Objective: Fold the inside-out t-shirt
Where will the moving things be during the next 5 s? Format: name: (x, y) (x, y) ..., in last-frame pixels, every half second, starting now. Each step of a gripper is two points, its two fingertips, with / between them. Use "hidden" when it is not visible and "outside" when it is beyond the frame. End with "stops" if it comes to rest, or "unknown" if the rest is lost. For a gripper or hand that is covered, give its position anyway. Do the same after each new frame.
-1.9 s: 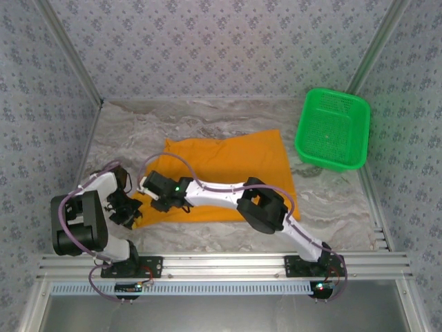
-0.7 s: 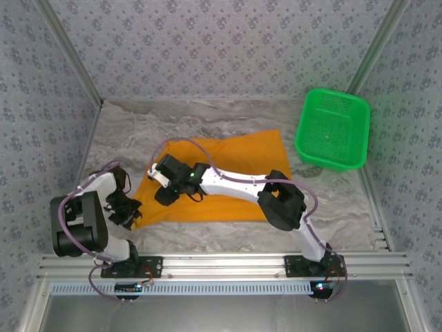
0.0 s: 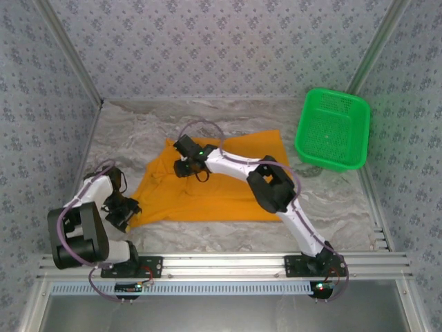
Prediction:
orange t-shirt: (221, 181) (221, 181) (223, 187) (225, 194) (223, 193) (219, 190) (215, 187) (214, 189) (215, 194) stops
robot's left gripper: (129, 229)/(137, 220) (126, 176)/(139, 165) (148, 149)/(160, 141) (179, 149)/(185, 147) (180, 129)/(180, 129) (164, 124)/(182, 124) (150, 170)/(165, 163) (131, 188)/(145, 177) (149, 151)/(159, 145) (156, 143)/(159, 141) (153, 129)/(158, 127)
robot's right gripper: (179, 171)/(186, 168) (219, 207)/(227, 204) (240, 227)/(247, 225) (222, 155)/(234, 154) (219, 145)/(229, 145) (231, 153)/(243, 153) (254, 173)/(266, 175) (260, 188)/(273, 190) (258, 153)/(271, 156) (264, 153)/(276, 156) (264, 148)/(276, 151)

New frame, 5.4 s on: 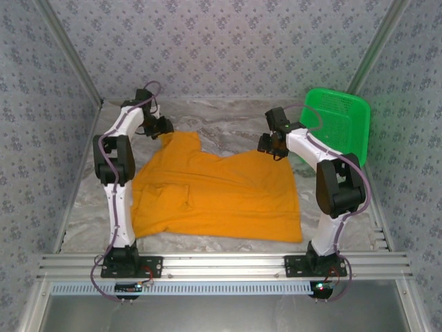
orange t-shirt: (215, 194) (214, 191) (214, 188) (213, 186) (213, 186) (213, 185) (212, 184) (210, 179) (209, 173) (207, 174) (207, 180)
robot's left gripper: (164, 136)/(171, 133) (160, 128)/(160, 128) (168, 114)/(183, 118) (152, 133)/(165, 132) (172, 130)/(185, 134) (141, 119)/(155, 114) (161, 126)/(173, 120) (165, 125)/(165, 125) (160, 102)/(160, 102) (163, 127)/(163, 127) (150, 164)/(154, 164)
robot's right gripper: (263, 148)/(275, 152) (265, 150)/(277, 153) (268, 150)/(280, 153) (264, 149)/(271, 150) (267, 146)/(274, 147) (267, 134)/(277, 137) (269, 137)/(281, 138) (276, 140)/(276, 141) (276, 130)/(276, 130) (276, 142)/(276, 142) (283, 173)/(289, 174)

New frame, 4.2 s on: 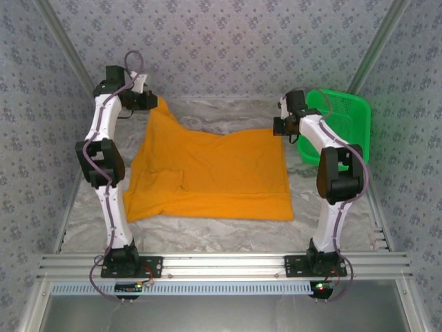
orange t-shirt: (208, 171) (207, 177) (206, 183) (206, 187) stops
robot's left gripper: (159, 104)/(159, 104) (159, 138)/(159, 138) (141, 169)/(152, 166) (138, 176)/(147, 169) (137, 167)/(144, 160) (137, 170)/(142, 165) (136, 171)/(142, 165) (143, 191)/(151, 185) (155, 195)/(158, 194) (144, 190)/(148, 188) (147, 194)/(150, 191)
robot's right gripper: (278, 130)/(278, 130) (279, 146)/(280, 146) (274, 170)/(283, 171) (181, 162)/(190, 156) (158, 164)/(165, 159) (168, 177)/(168, 177) (183, 202)/(186, 197) (171, 192)/(177, 184) (188, 197)/(189, 196) (190, 193)/(193, 191) (175, 204)/(180, 195)

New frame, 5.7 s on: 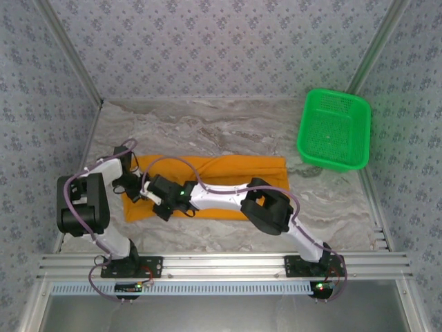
orange t-shirt: (206, 187) (205, 189) (204, 190) (204, 190) (204, 190) (203, 189) (196, 178) (204, 179) (216, 185) (228, 190) (228, 190)
robot's left gripper: (154, 195)/(154, 195) (146, 192)/(146, 192) (145, 202)/(147, 199) (146, 203)/(146, 203) (137, 204)/(142, 200) (157, 190)/(164, 189) (163, 206)/(170, 205) (189, 211)/(196, 213) (237, 215)/(243, 217) (249, 201)/(256, 204) (183, 170)/(204, 169)
robot's right gripper: (158, 208)/(159, 208) (168, 221)/(173, 214) (184, 201)/(190, 193) (192, 199)/(192, 199) (199, 204)/(205, 199) (258, 202)/(264, 204) (246, 154)/(252, 155) (244, 155)/(253, 157) (237, 140)/(245, 142) (246, 140)/(255, 141) (231, 147)/(238, 147)

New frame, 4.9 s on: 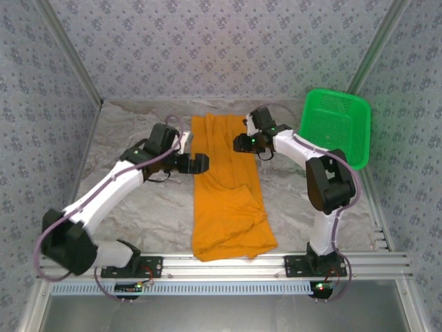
orange t-shirt: (228, 190) (228, 190) (229, 169) (229, 169) (229, 169) (229, 169) (229, 169) (229, 169) (229, 169) (230, 174) (239, 187)
robot's left gripper: (187, 164)/(208, 165) (194, 192)/(214, 195) (208, 193)/(220, 213) (213, 196)/(215, 222) (213, 214)/(208, 239) (211, 215)/(207, 236) (207, 214)/(205, 233) (207, 217)/(204, 236) (208, 218)/(204, 237) (205, 231)/(205, 232) (202, 242)/(202, 242)
robot's right gripper: (235, 148)/(243, 148) (230, 139)/(233, 140) (232, 120)/(239, 123) (258, 141)/(269, 135) (255, 214)/(251, 191) (252, 204)/(251, 192) (250, 201)/(250, 201) (262, 225)/(259, 211) (266, 224)/(262, 206) (263, 222)/(262, 221) (272, 247)/(271, 246)

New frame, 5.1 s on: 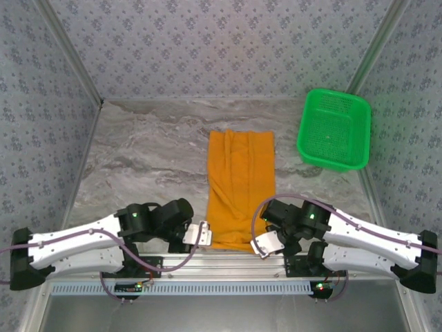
orange t-shirt: (241, 190) (240, 197) (240, 193) (241, 184) (242, 183) (242, 183) (242, 183) (242, 182) (241, 182) (241, 174) (241, 171)
robot's left gripper: (200, 242)/(200, 242) (198, 228)/(198, 228) (207, 178)/(207, 178) (217, 156)/(217, 156) (191, 118)/(208, 126) (188, 126)/(207, 123) (205, 148)/(221, 149) (208, 151)/(218, 155) (213, 157)/(214, 157) (210, 143)/(213, 144) (199, 147)/(209, 148)
robot's right gripper: (273, 248)/(273, 248) (268, 226)/(268, 226) (265, 194)/(265, 194) (267, 169)/(267, 168) (272, 141)/(291, 133) (275, 155)/(290, 157) (265, 157)/(278, 157) (263, 164)/(266, 164) (263, 158)/(263, 158) (253, 135)/(253, 135) (255, 137)/(263, 137)

